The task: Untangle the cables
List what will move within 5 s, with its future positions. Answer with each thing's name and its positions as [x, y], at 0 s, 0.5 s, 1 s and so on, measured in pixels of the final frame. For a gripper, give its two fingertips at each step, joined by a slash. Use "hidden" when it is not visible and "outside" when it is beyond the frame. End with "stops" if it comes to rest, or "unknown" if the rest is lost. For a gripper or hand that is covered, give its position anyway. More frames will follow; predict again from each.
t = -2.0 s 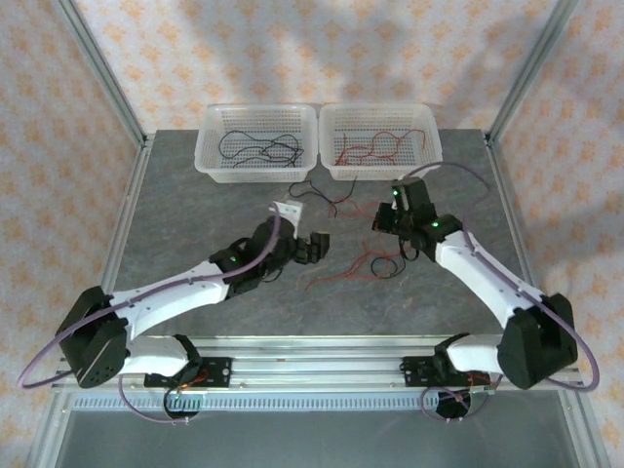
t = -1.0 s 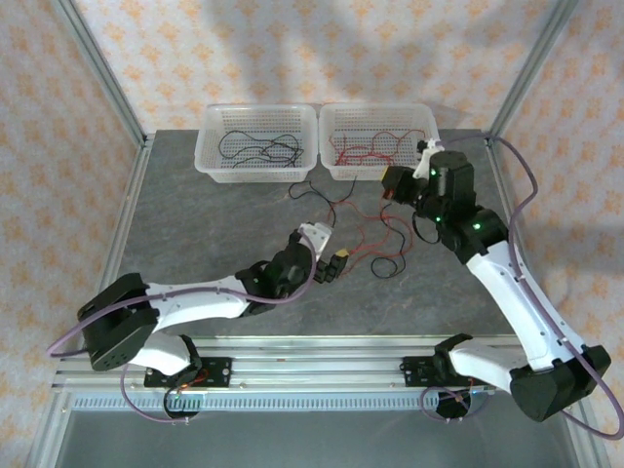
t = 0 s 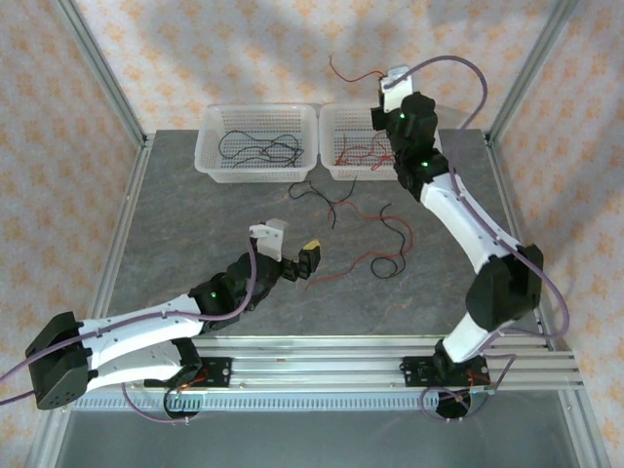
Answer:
red cable: [373, 112] [376, 121] [378, 135] [378, 137] [380, 140] [380, 146] stops
robot's left gripper: [280, 229]/[315, 240] [268, 228]/[304, 237] [263, 228]/[300, 237] [263, 230]/[300, 238] [267, 229]/[303, 237] [271, 228]/[308, 237] [270, 227]/[307, 235] [269, 228]/[302, 233] [279, 236]/[310, 242] [308, 241]/[334, 249] [322, 219]/[338, 223]
robot's right gripper: [388, 87]/[388, 87] [387, 88]/[387, 88] [394, 113]/[394, 113] [395, 120]/[395, 120] [393, 129]/[393, 129] [391, 136]/[392, 136] [386, 122]/[399, 119] [407, 102]/[428, 106] [400, 222]/[420, 228] [397, 237]/[415, 245] [399, 234]/[416, 242]

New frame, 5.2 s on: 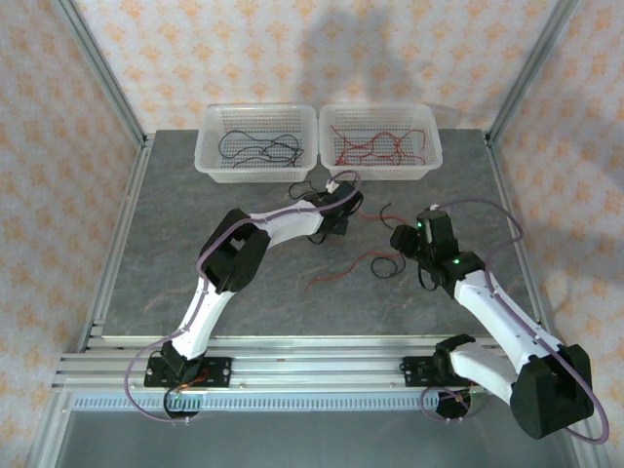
black cable: [323, 196] [322, 204] [321, 243] [321, 245] [322, 247] [323, 249] [322, 245] [317, 226] [303, 200] [283, 182] [270, 154]
long red cable: [367, 242] [366, 244] [365, 254] [364, 255] [364, 256] [364, 256] [363, 256] [363, 253] stops
robot's left gripper: [323, 218]/[335, 221] [329, 224]/[329, 224] [330, 275]/[333, 277] [305, 244]/[329, 250] [274, 249]/[293, 249] [282, 252]/[294, 252] [288, 245]/[288, 245] [284, 204]/[284, 204] [277, 186]/[277, 186] [254, 172]/[254, 172] [240, 128]/[240, 128]
robot's right gripper: [399, 234]/[417, 242] [400, 234]/[418, 242] [400, 235]/[418, 243] [401, 235]/[418, 243] [396, 237]/[413, 245] [396, 239]/[412, 247] [394, 239]/[411, 248] [374, 238]/[388, 247] [348, 229]/[355, 235] [359, 219]/[366, 227] [371, 210]/[380, 217]

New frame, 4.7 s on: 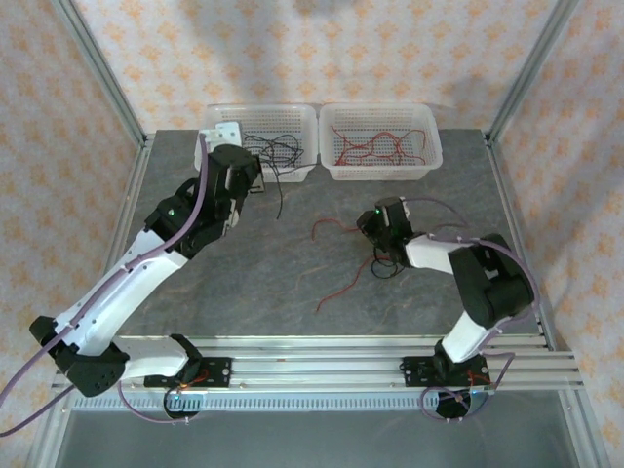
black cable: [275, 175] [267, 140] [259, 136] [265, 142] [267, 146] stops
robot's left gripper: [241, 154]/[241, 154] [236, 109]/[236, 109] [234, 102]/[234, 102] [245, 129]/[245, 129] [233, 138]/[248, 134] [224, 131]/[241, 126] [225, 148]/[244, 143] [256, 187]/[276, 184] [264, 207]/[283, 205] [270, 210]/[289, 208] [272, 211]/[291, 210]
robot's right gripper: [363, 220]/[370, 227] [376, 217]/[386, 223] [379, 229]/[389, 234] [379, 231]/[389, 237] [375, 234]/[386, 239] [381, 243]/[393, 249] [397, 249]/[409, 255] [407, 249]/[417, 254] [404, 247]/[413, 251] stops

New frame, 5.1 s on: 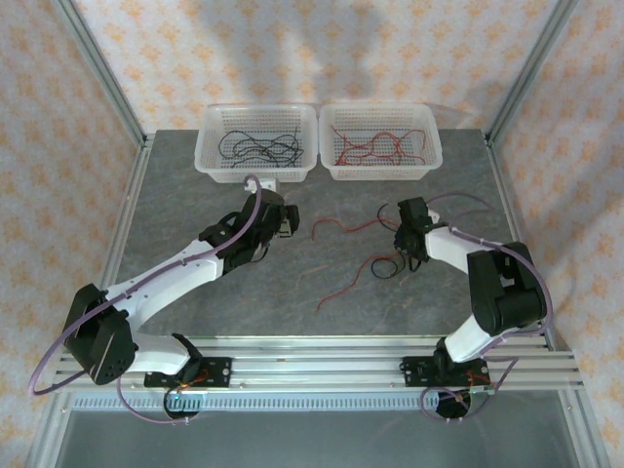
long red cable: [361, 251] [367, 251] [371, 224] [381, 183] [383, 144] [381, 109] [375, 97] [372, 108] [376, 81] [372, 142] [374, 142]
looped black cable: [390, 250] [390, 250] [377, 224] [372, 244] [374, 252] stops
robot's left gripper: [272, 211]/[291, 210] [273, 209]/[293, 208] [285, 215]/[305, 215] [293, 219]/[313, 221] [302, 224]/[322, 227] [304, 225]/[324, 228] [301, 226]/[321, 230] stops
robot's right gripper: [405, 242]/[413, 246] [411, 245]/[411, 245] [412, 202]/[412, 202] [415, 156]/[415, 156] [418, 116]/[418, 116] [414, 77]/[414, 77] [402, 67]/[402, 67] [395, 73]/[395, 73] [414, 38]/[414, 38] [403, 117]/[403, 117] [405, 121]/[405, 121]

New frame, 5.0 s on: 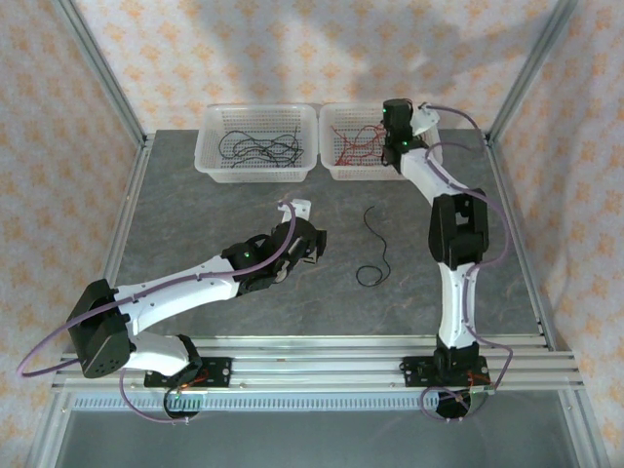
looped black cable: [374, 254] [374, 254] [374, 254] [374, 254] [374, 254] [375, 251] [379, 235] [383, 219] [382, 220] [379, 224] [378, 224]
robot's left gripper: [299, 228]/[319, 231] [302, 231]/[322, 235] [310, 237]/[330, 242] [321, 237]/[341, 242] [351, 224]/[369, 229] [358, 216]/[374, 220] [372, 217]/[372, 217] [378, 186]/[378, 186] stops
robot's right gripper: [405, 122]/[405, 122] [399, 132]/[399, 132] [400, 137]/[408, 140] [406, 119]/[415, 123] [431, 161]/[442, 166] [428, 212]/[438, 216] [416, 230]/[425, 236] [389, 262]/[397, 270] [392, 243]/[399, 251] [386, 241]/[393, 248] [381, 238]/[388, 244]

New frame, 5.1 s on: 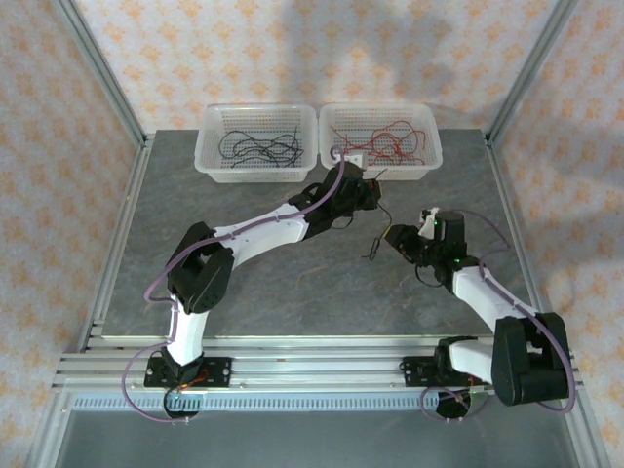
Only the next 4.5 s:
looped black cable: [377, 224] [377, 222] [378, 223] [365, 219] [332, 208] [300, 197] [289, 164] [281, 148] [276, 147] [276, 152]
robot's left gripper: [377, 186]/[377, 186] [378, 185]/[378, 185] [378, 185]/[378, 185] [369, 192]/[369, 192] [312, 207]/[312, 207] [279, 180]/[279, 180] [270, 116]/[270, 116] [258, 86]/[258, 86] [248, 70]/[248, 70] [250, 99]/[250, 99]
robot's right gripper: [385, 234]/[392, 241] [383, 241]/[389, 248] [376, 242]/[381, 249] [381, 236]/[381, 236] [404, 223]/[404, 223] [402, 219]/[402, 220] [398, 236]/[399, 238] [398, 248]/[400, 250] [398, 263]/[399, 266] [399, 265]/[400, 268]

